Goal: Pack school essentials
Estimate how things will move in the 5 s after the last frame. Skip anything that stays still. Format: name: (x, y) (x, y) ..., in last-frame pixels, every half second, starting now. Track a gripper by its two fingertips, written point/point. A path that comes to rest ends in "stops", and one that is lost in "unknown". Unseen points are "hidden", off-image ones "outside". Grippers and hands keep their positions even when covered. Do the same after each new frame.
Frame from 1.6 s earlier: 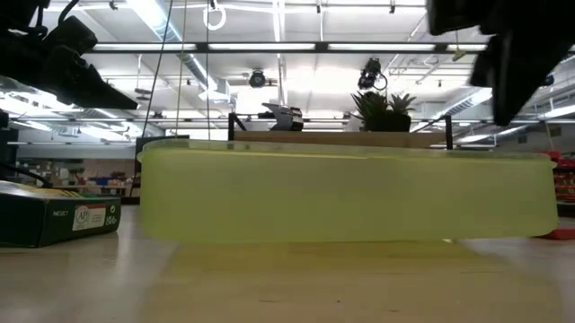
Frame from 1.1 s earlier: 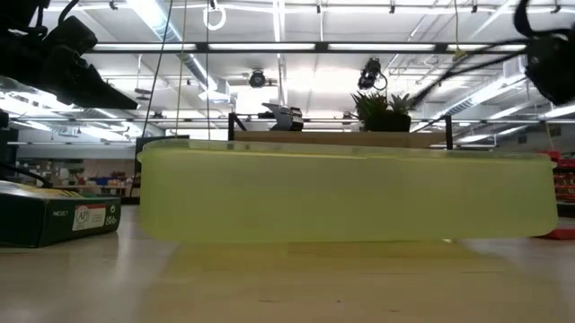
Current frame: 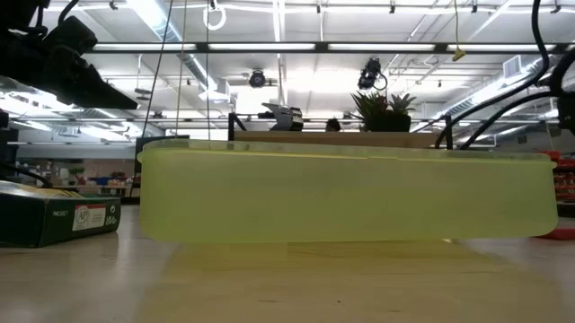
orange pencil with pink tip: hidden hidden hidden hidden hidden hidden hidden (496, 151) (481, 148) (443, 141) (384, 129)
robot's right gripper: outside outside outside outside outside outside (540, 202)/(544, 203) (446, 153)/(449, 155) (406, 131)/(409, 134) (374, 118)/(377, 121) (287, 97)/(289, 100)

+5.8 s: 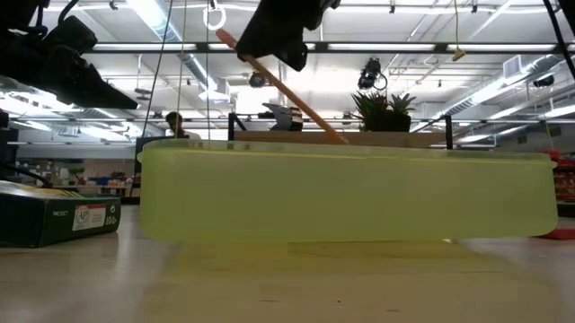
orange pencil with pink tip: (298, 101) (305, 125) (311, 144) hidden hidden hidden hidden hidden hidden hidden hidden
robot's right gripper: (242, 51)/(243, 55) (263, 109)/(262, 112) (274, 119)/(272, 122) (276, 117)/(270, 125) (263, 83)/(261, 92) (257, 33)/(257, 42) outside outside outside outside outside

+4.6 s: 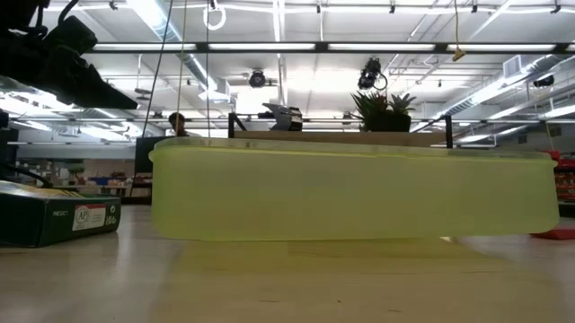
robot's right gripper: outside outside (373, 14)/(375, 42) (434, 110)/(429, 123) (469, 141)/(461, 151) (471, 174)/(470, 178) (496, 166)/(468, 174) (557, 198)/(496, 200) outside/(525, 232) (573, 248)/(547, 244) (561, 237)/(540, 234)

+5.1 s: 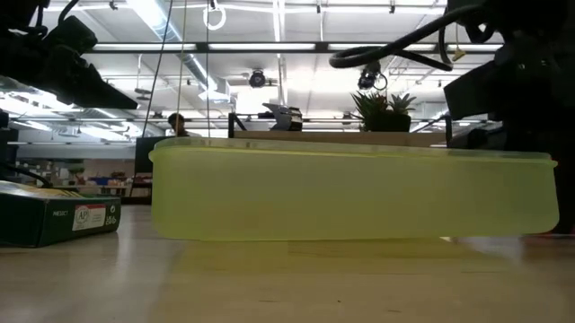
red eraser: (548, 228) hidden (465, 132) (401, 128) hidden hidden hidden hidden hidden hidden hidden
robot's right gripper: (559, 233)/(539, 231) (536, 193)/(518, 195) (454, 122)/(442, 127) (394, 130)/(386, 134) (411, 161)/(402, 164) (417, 161)/(405, 166) (420, 161)/(405, 167) (416, 126)/(405, 137) (426, 132)/(427, 141) (465, 161)/(483, 171) (476, 168)/(516, 180)

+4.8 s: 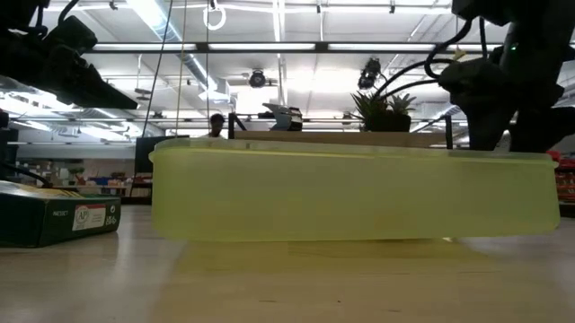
robot's right gripper: (475, 167)/(508, 179) (479, 171)/(532, 183) (488, 176)/(548, 181) (485, 175)/(545, 181) (479, 173)/(540, 181) (480, 173)/(541, 181) (481, 174)/(540, 181) (463, 167)/(517, 175) (461, 167)/(509, 172) (461, 177)/(511, 183) (470, 220)/(532, 219)

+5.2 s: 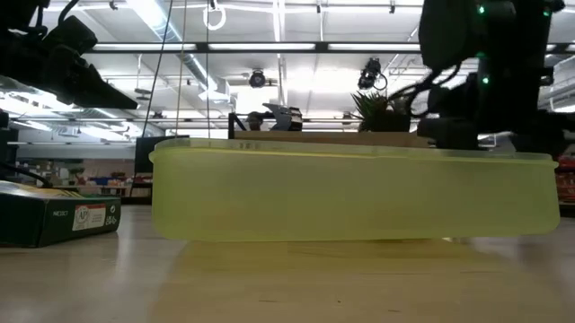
robot's right gripper: (464, 202)/(521, 195) (446, 192)/(513, 193) (430, 191)/(498, 198) (438, 206)/(507, 212) (433, 207)/(498, 212) (440, 226)/(505, 226) (445, 226)/(510, 225) (447, 226)/(509, 225) (444, 224)/(502, 222) (444, 221)/(499, 219) (445, 219)/(500, 217)

